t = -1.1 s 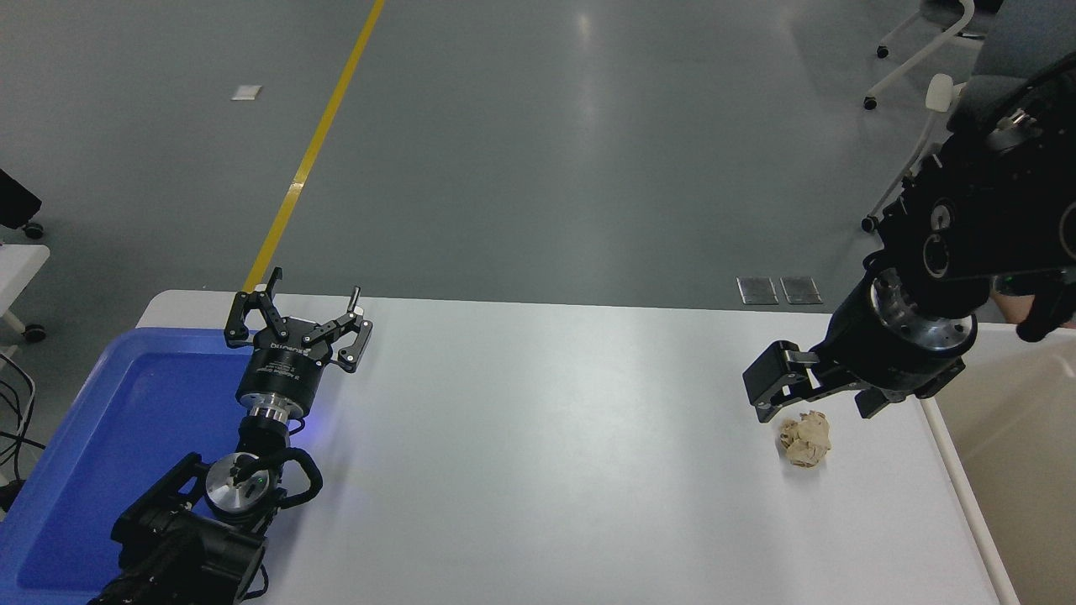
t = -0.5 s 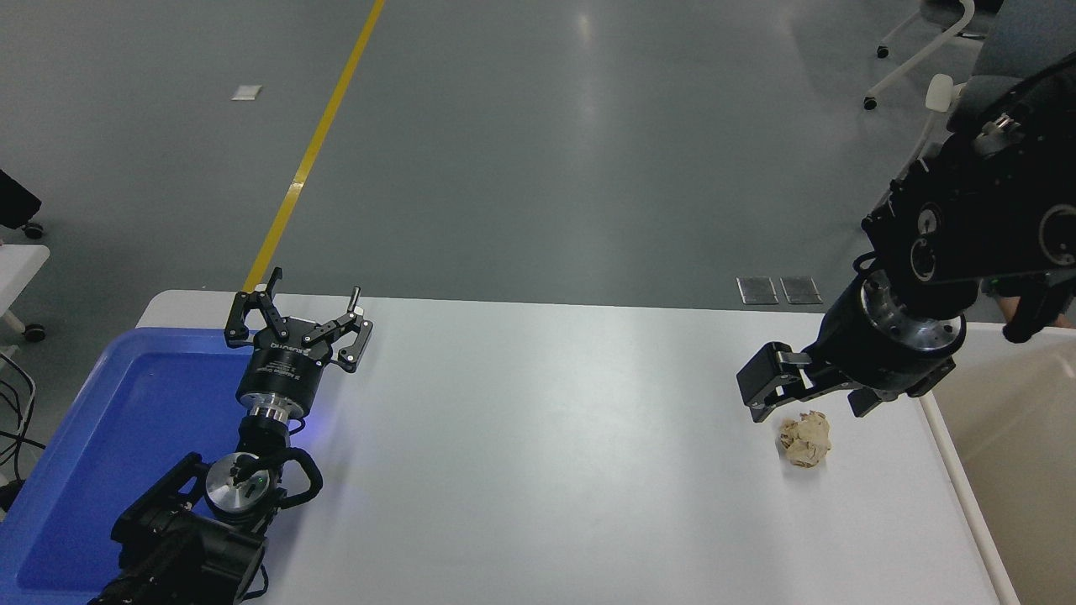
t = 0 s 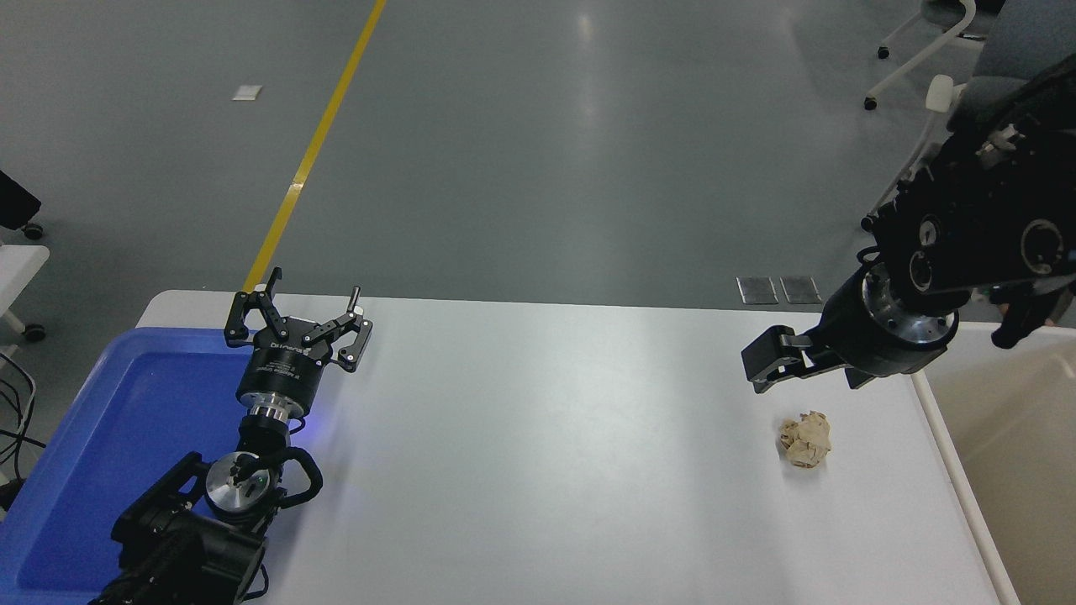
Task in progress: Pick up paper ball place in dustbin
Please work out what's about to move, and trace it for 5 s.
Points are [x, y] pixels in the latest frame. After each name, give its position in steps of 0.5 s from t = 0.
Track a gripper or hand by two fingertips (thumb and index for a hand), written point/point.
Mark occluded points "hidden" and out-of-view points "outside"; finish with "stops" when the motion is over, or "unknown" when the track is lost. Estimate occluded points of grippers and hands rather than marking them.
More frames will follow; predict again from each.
crumpled brown paper ball: [805, 440] [805, 440] [805, 440] [805, 440] [807, 440] [811, 440] [845, 426] [929, 366] [1002, 301] [1044, 255] hidden
right gripper: [755, 383]/[846, 380] [758, 378]/[774, 365] [763, 402]/[775, 393] [768, 421]/[780, 411] [775, 433]/[786, 423] [785, 440]/[792, 430] [823, 420]/[831, 410] [905, 354]/[912, 330] [973, 286]/[986, 254] [1020, 240]/[1037, 207] outside
person's hand: outside outside [1034, 319]/[1046, 328] [1041, 321]/[1055, 329] [1050, 322]/[1066, 329] [1057, 320]/[1071, 329] [1059, 318]/[1073, 328] outside outside [1061, 317]/[1073, 329] [1060, 316]/[1072, 328]

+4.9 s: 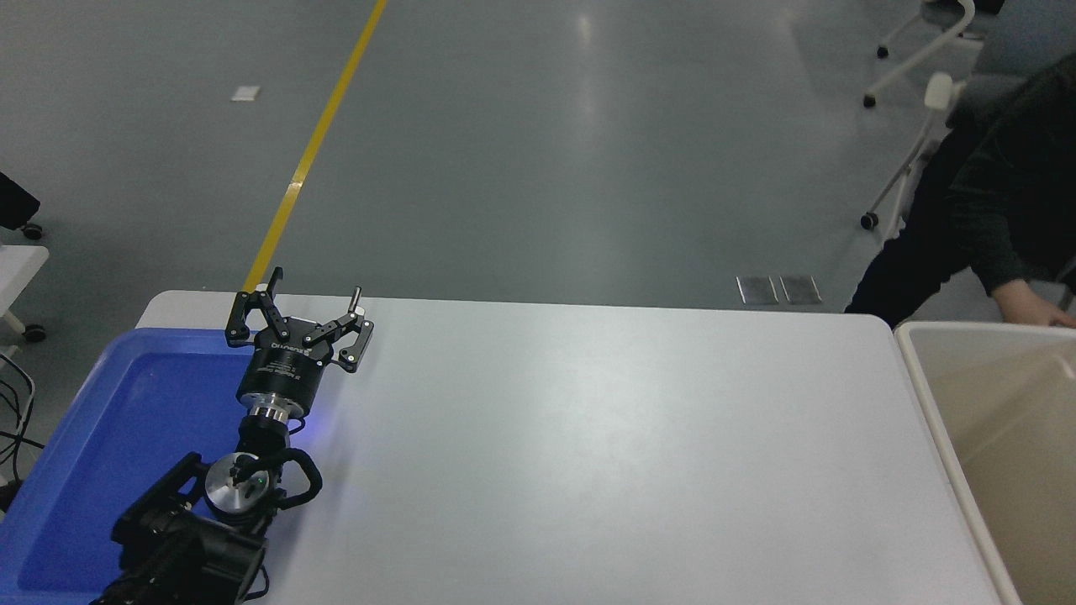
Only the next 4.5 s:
crumpled brown paper ball: hidden hidden [1068, 455] [1048, 464] [984, 489] hidden hidden hidden hidden hidden
right gripper: outside outside [1057, 471]/[1074, 444] [1036, 479]/[1071, 439] [1033, 476]/[1073, 421] [1037, 437]/[1073, 377] [1038, 340]/[1056, 279] [921, 256]/[944, 180] [797, 205]/[838, 130] [758, 229]/[817, 171]

